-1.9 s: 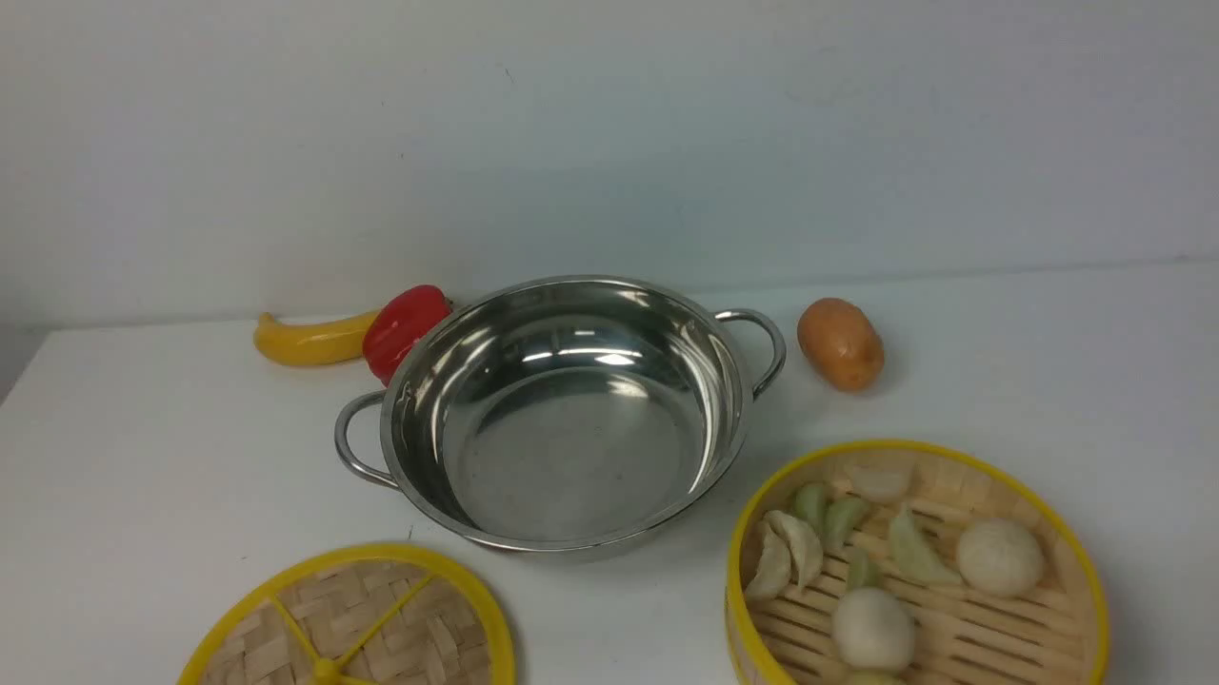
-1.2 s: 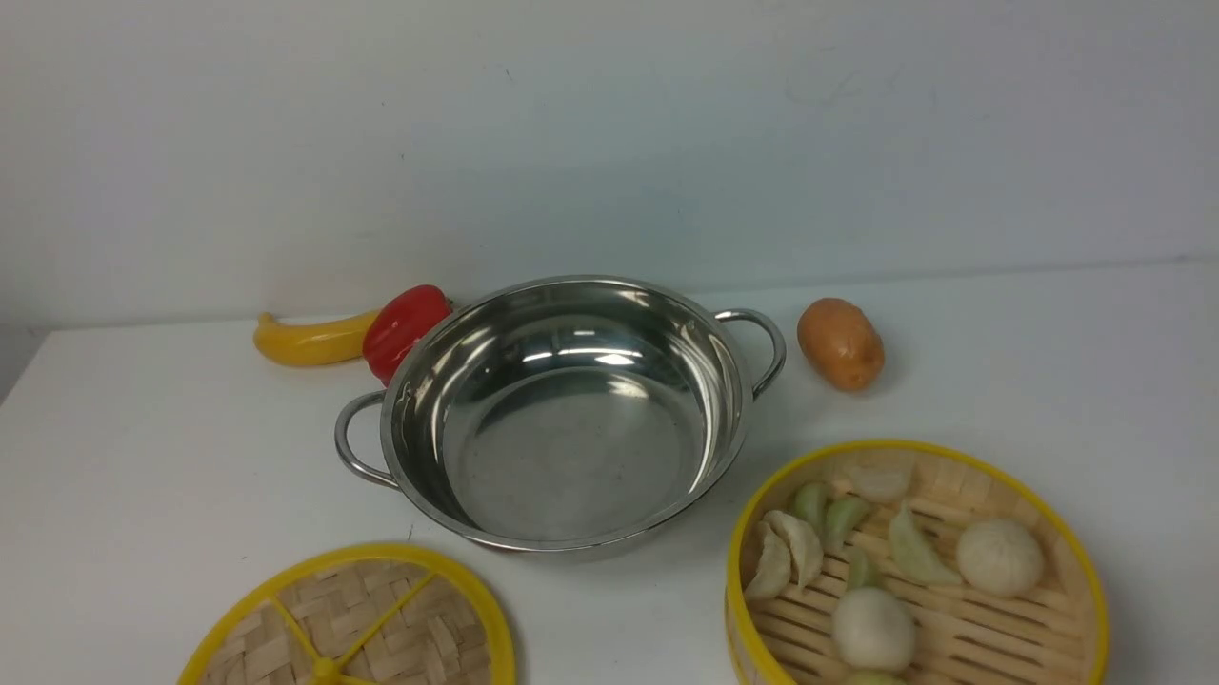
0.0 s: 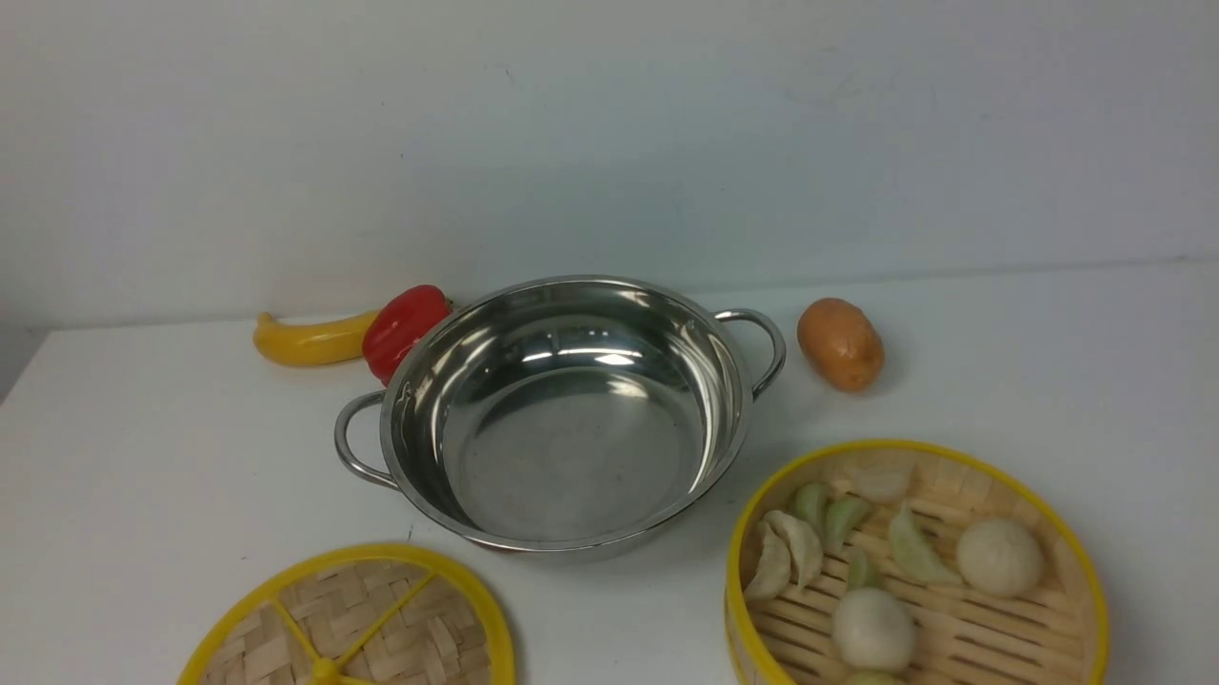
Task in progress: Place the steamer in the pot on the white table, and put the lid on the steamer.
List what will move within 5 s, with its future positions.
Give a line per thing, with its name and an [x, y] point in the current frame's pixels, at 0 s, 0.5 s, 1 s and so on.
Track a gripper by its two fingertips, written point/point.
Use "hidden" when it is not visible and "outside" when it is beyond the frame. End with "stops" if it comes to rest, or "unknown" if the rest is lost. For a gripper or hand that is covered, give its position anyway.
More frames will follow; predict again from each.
bamboo steamer with food: [916, 601] [916, 601] [916, 601] [916, 601] [922, 602] [945, 603] [945, 603] [954, 606] [971, 554] [926, 323] [705, 329]
yellow-rimmed woven lid: [341, 679] [341, 679] [341, 679] [341, 679] [341, 679] [341, 679] [341, 679] [341, 679] [341, 679] [341, 679] [197, 682]
robot's left gripper: outside outside outside [203, 615]/[248, 623] [241, 600]/[284, 607] [242, 598]/[284, 606] [244, 591]/[286, 598] [254, 605]/[295, 611] [285, 597]/[325, 603] [319, 641]/[356, 646] outside
robot's right gripper: outside outside outside [1145, 540]/[1188, 538] [1047, 566]/[1085, 562] [1068, 555]/[1108, 550] [1103, 559]/[1144, 552] [1098, 593]/[1130, 586] [1165, 597]/[1175, 595] [1091, 274]/[1101, 271] [760, 239]/[768, 236]

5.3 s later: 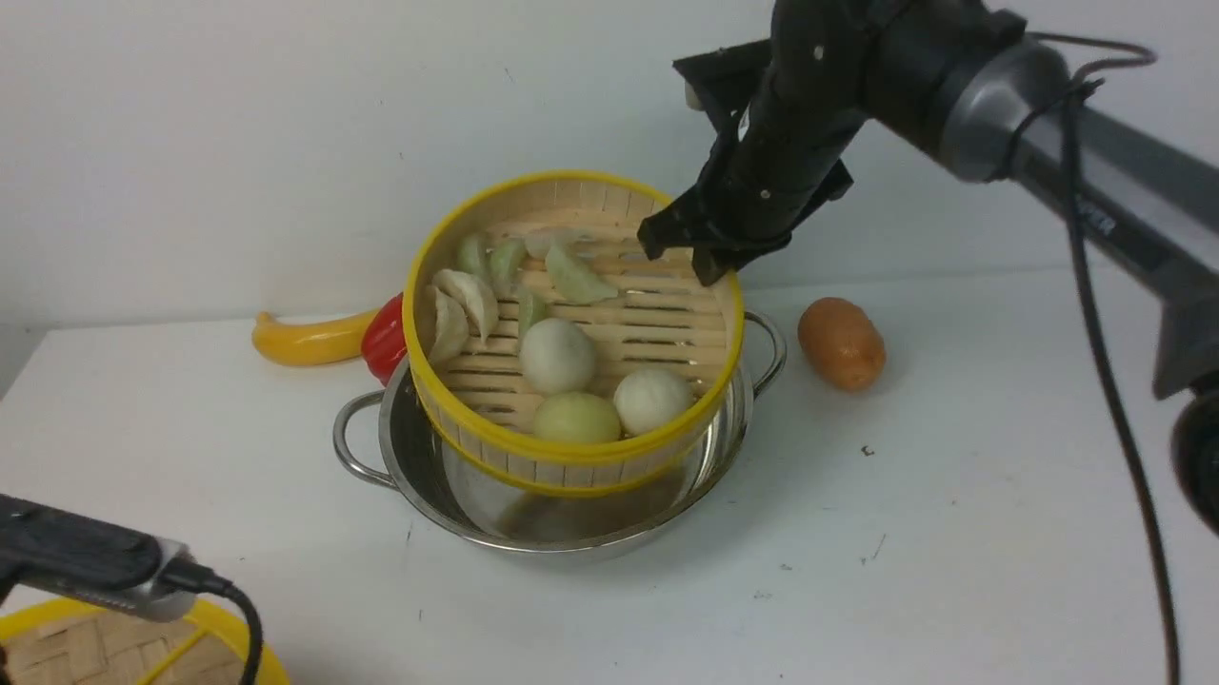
bamboo steamer with food: [573, 333] [568, 405] [564, 411] [564, 411] [564, 411] [564, 411] [564, 411] [559, 407] stops
yellow-rimmed woven lid: [110, 683] [72, 683] [152, 510] [455, 330] [538, 369] [555, 385] [565, 396] [558, 391] [543, 377] [539, 368] [546, 379]
robot's left gripper: outside outside [110, 448]/[138, 455] [481, 251]/[499, 261] [545, 305]/[560, 314] [559, 306]/[575, 315] [576, 325]/[590, 334] [563, 315]/[578, 323] [556, 305]/[571, 314] [546, 295]/[561, 304] [553, 311]/[569, 319]
robot's right gripper: [703, 275]/[710, 272] [684, 361]/[690, 358] [654, 362]/[693, 348] outside outside outside outside outside outside outside outside

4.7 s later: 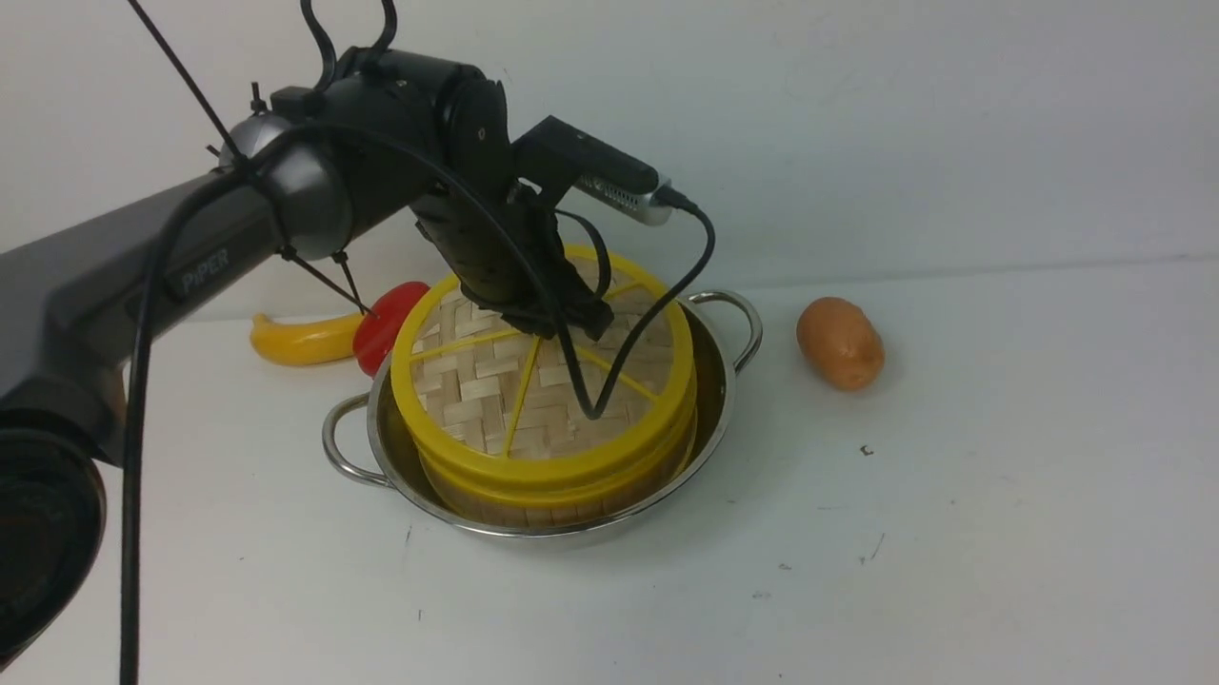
robot's left gripper: [552, 298]/[567, 306] [556, 314]/[572, 322] [557, 317]/[573, 325] [512, 222]/[585, 260] [210, 163]/[210, 163] [137, 569]/[142, 571] outside outside stops

